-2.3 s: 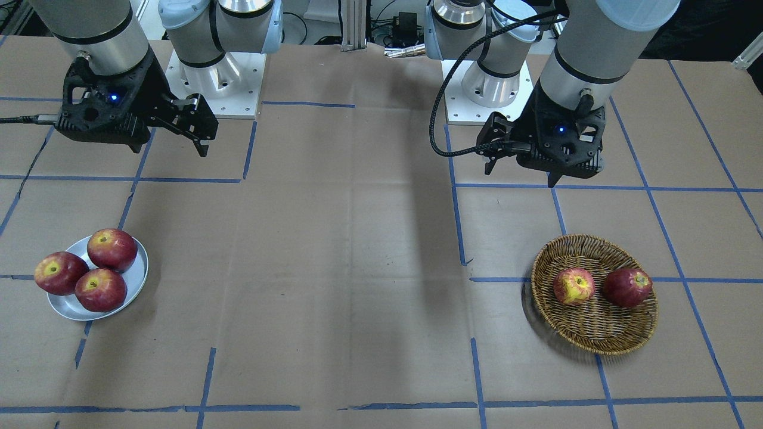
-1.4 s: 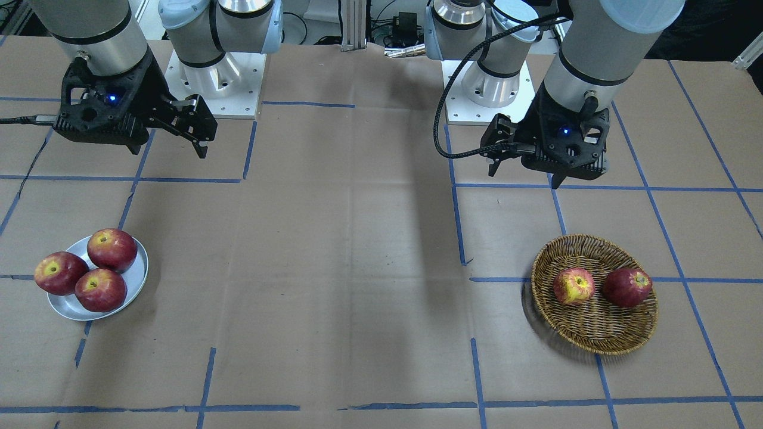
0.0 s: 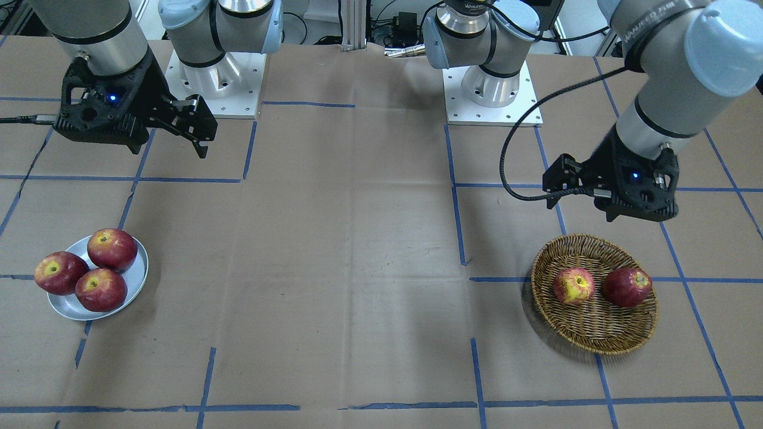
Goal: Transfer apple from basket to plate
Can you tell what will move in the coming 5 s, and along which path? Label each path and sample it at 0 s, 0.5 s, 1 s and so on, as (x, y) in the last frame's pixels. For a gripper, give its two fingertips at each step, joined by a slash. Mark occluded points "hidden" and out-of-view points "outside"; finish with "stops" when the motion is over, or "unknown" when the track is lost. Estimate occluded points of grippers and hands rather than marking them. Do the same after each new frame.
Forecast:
red-yellow apple: (573, 286) (573, 286) (573, 286) (571, 286) (562, 284) (553, 282) (508, 272) (451, 260) (408, 258) (376, 264) (347, 269)
robot's left gripper: (603, 214)/(549, 203) (618, 262)/(570, 254) (610, 276)/(567, 270) (606, 287)/(566, 285) (593, 286)/(560, 286) (580, 279)/(555, 278) (497, 263)/(470, 264) (411, 254)/(386, 255) (376, 264)/(351, 264) (366, 270)/(339, 270) (378, 258)/(332, 258)

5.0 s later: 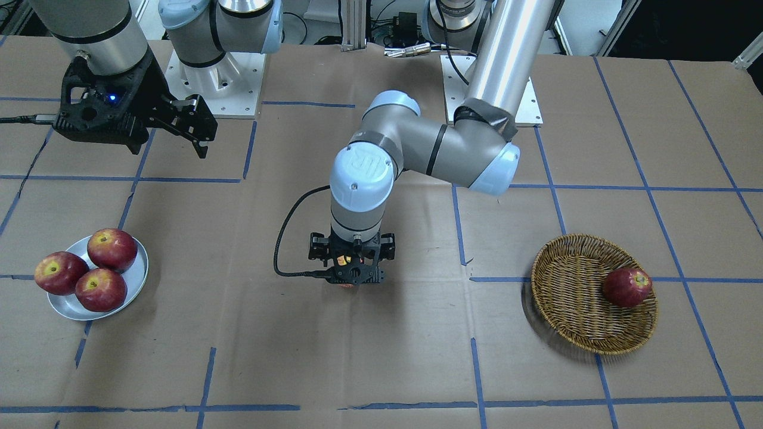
red-yellow apple: (347, 269) (347, 269) (347, 269) (347, 269) (347, 269) (347, 269) hidden hidden hidden (277, 260) (140, 246)
robot's left gripper: (376, 260)/(331, 260) (411, 200)/(357, 198) (509, 159)/(450, 151) (557, 159)/(497, 149) (570, 159)/(508, 151) (570, 163)/(509, 155) (568, 165)/(507, 158) (566, 170)/(506, 161) stops
robot's right gripper: (202, 154)/(142, 150) (202, 154)/(142, 150) (217, 153)/(158, 152) (269, 180)/(212, 177) (338, 231)/(287, 226) (361, 259)/(315, 254) (370, 272)/(327, 268) (367, 272)/(327, 269) (358, 274)/(333, 272) (302, 259)/(273, 256) (164, 242)/(130, 241)

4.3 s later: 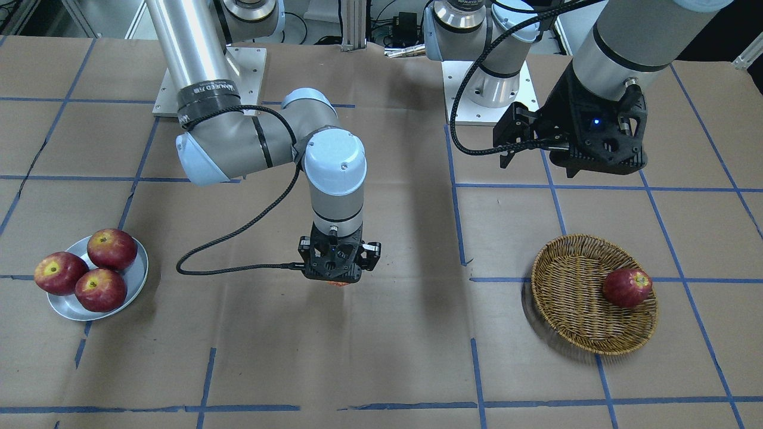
red-yellow apple: (339, 267) (202, 252) (72, 238) (49, 236) (50, 242) (63, 251) (70, 256) stops
robot's right gripper: (342, 269)/(316, 266) (226, 246)/(194, 243) (99, 241)/(64, 242) (68, 240)/(36, 244) (77, 251)/(47, 255) (87, 256)/(58, 260) (90, 254)/(39, 260) (71, 249)/(14, 255) (126, 209)/(67, 209) (199, 187)/(139, 182) (197, 181)/(136, 176)

